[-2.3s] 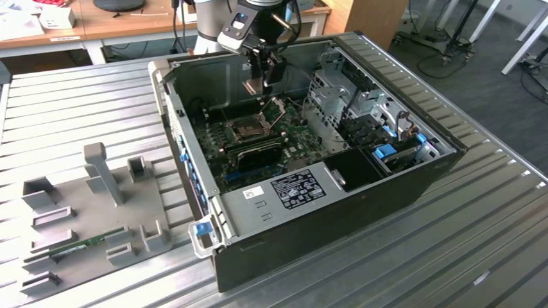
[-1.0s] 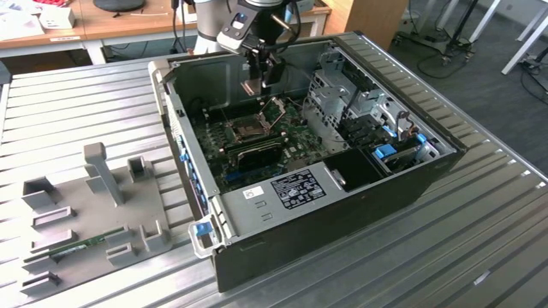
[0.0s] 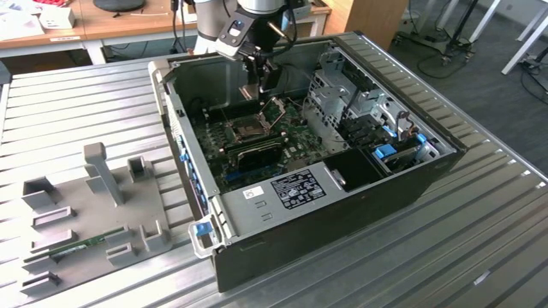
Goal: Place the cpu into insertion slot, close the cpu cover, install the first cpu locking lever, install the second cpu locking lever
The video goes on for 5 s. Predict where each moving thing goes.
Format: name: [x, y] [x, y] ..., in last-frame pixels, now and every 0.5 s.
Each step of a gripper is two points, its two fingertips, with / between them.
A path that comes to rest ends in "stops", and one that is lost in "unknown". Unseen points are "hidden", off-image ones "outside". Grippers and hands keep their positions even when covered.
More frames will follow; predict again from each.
silver CPU chip: [251, 92] [250, 94] [250, 97] [250, 99] stops
gripper: [264, 100]/[255, 87] [263, 103]/[254, 90] [262, 105]/[254, 92] [262, 108]/[254, 95] stops

